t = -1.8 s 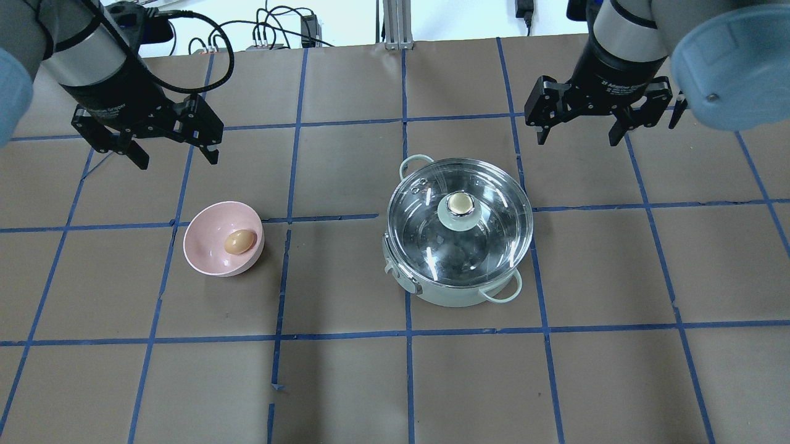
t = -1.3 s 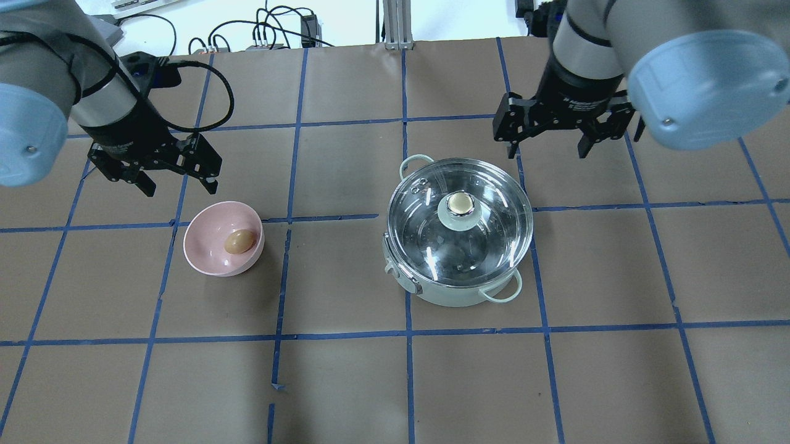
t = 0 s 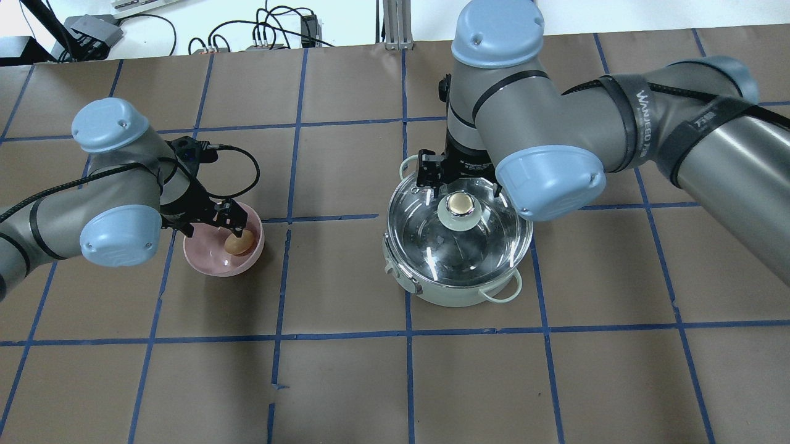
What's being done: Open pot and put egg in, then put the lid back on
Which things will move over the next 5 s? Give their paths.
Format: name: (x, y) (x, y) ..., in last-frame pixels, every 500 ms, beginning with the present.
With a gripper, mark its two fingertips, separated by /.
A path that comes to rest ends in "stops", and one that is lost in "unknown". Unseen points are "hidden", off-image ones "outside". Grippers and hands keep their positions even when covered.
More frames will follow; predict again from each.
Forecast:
glass pot lid: (460, 222) (463, 216) (465, 210) (483, 198) (519, 177) (555, 166) (563, 165) (566, 165) (574, 164) (579, 168) (578, 171)
robot's left gripper: (195, 233)/(240, 232) (200, 232)/(243, 235) (205, 237)/(244, 248) (208, 235)/(244, 251) (210, 234)/(243, 255) (212, 234)/(243, 256) (214, 233)/(242, 257) (217, 230)/(243, 257) (219, 230)/(244, 256) (223, 228)/(246, 253) (226, 230)/(246, 252)
robot's right gripper: (437, 194)/(491, 194) (443, 205)/(483, 205) (447, 204)/(476, 204) (454, 173)/(485, 173) (497, 153)/(529, 154) (543, 146)/(574, 145) (551, 146)/(581, 145) (553, 146)/(583, 144) (560, 143)/(591, 141) (565, 146)/(598, 144) (564, 150)/(596, 148)

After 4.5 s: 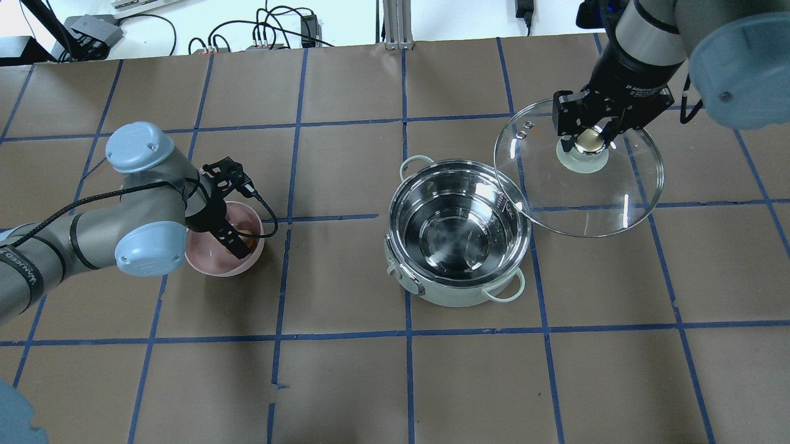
brown egg: (241, 242) (241, 242) (242, 242) (242, 241) (236, 231) (233, 215) (255, 188) (320, 179) (370, 190) (409, 201) (417, 211)
robot's left gripper: (223, 228)/(246, 253) (226, 230)/(246, 252) (230, 235)/(243, 250) (230, 234)/(242, 248) (225, 227)/(239, 240) (218, 209)/(234, 222) (247, 180)/(268, 189) (314, 173)/(339, 178) (376, 188)/(402, 189) (400, 197)/(426, 196) (405, 204)/(430, 203)

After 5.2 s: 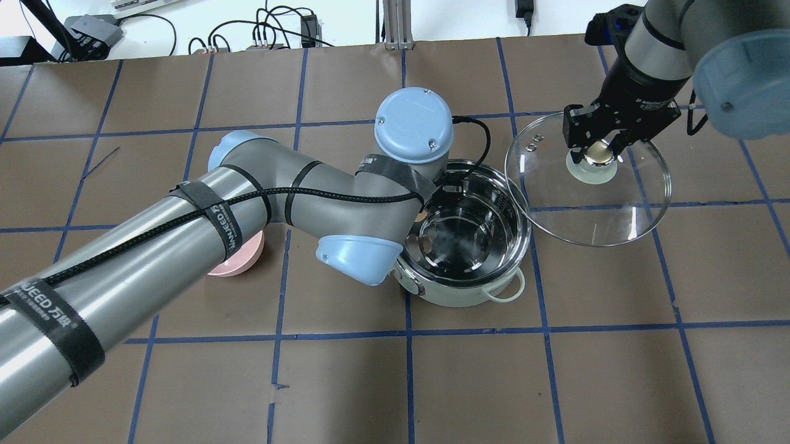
glass pot lid: (588, 179) (589, 179) (590, 179) (590, 180) (590, 180) (590, 180) (589, 180) (589, 180) (565, 180) (504, 185) (457, 204)
robot's left gripper: (405, 208)/(430, 207) (403, 212)/(429, 212) (393, 195)/(433, 196) (329, 169)/(379, 168) (236, 167)/(293, 164) (154, 156)/(221, 155) (136, 158)/(205, 157) (136, 146)/(204, 145) stops
robot's right gripper: (574, 159)/(606, 157) (575, 160)/(606, 158) (575, 160)/(607, 158) (575, 160)/(607, 158) (575, 161)/(607, 159) (576, 161)/(608, 159) (576, 161)/(607, 159) (574, 161)/(606, 159) (558, 160)/(591, 159) (470, 163)/(501, 163) (436, 181)/(466, 181)

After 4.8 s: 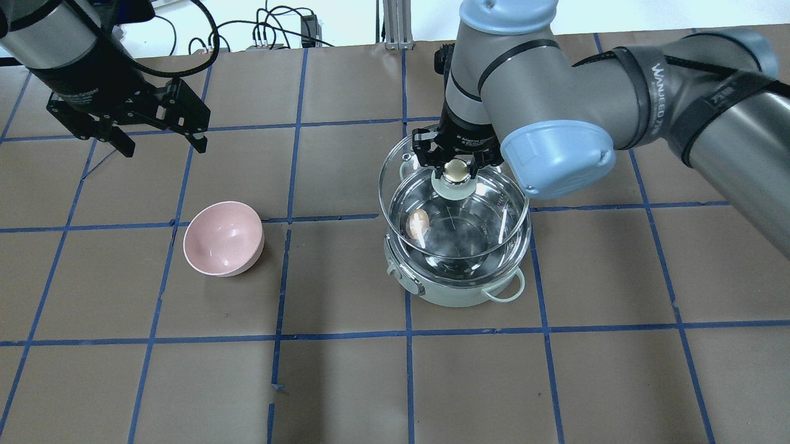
glass pot lid: (454, 197) (462, 214) (462, 220) stops
robot's right gripper: (439, 173)/(469, 174) (444, 194)/(473, 193) (447, 203)/(476, 203) (444, 204)/(474, 203) (445, 204)/(474, 203) (444, 204)/(473, 204) (441, 204)/(477, 203) (442, 188)/(483, 188) (493, 143)/(551, 145) (538, 135)/(603, 137) (542, 135)/(608, 138)

